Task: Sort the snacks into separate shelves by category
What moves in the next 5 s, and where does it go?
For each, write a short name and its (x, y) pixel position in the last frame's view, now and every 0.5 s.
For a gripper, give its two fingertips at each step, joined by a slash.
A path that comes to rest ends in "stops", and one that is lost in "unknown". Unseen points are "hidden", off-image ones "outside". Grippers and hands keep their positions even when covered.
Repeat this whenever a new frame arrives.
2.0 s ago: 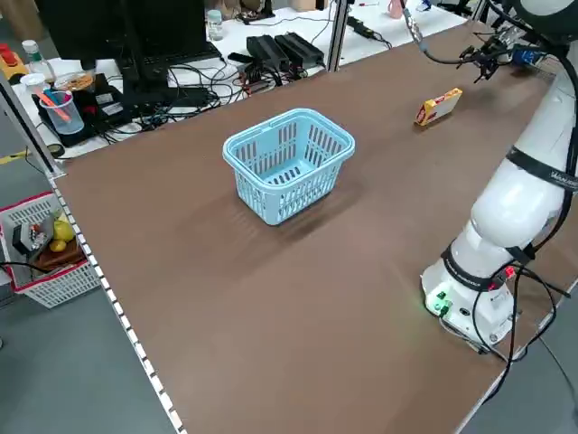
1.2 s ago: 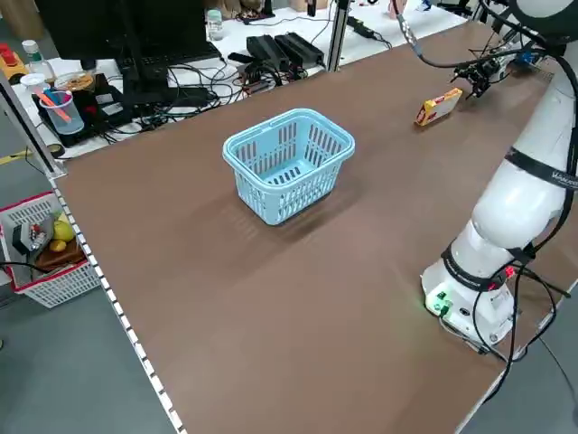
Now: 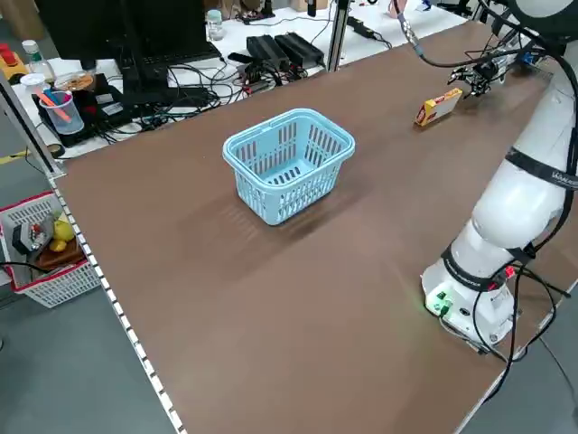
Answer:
yellow snack box: (439, 107) (439, 107) (439, 107) (439, 107) (438, 107) (438, 106) (459, 85) (481, 65) (498, 48) (515, 32) hidden
robot gripper: (448, 84)/(464, 99) (446, 86)/(463, 101) (445, 89)/(462, 103) (444, 91)/(460, 105) (444, 93)/(454, 104) (446, 93)/(452, 100) (463, 70)/(469, 73) (480, 46)/(485, 45) (496, 29)/(502, 28) (513, 14)/(518, 12) outside

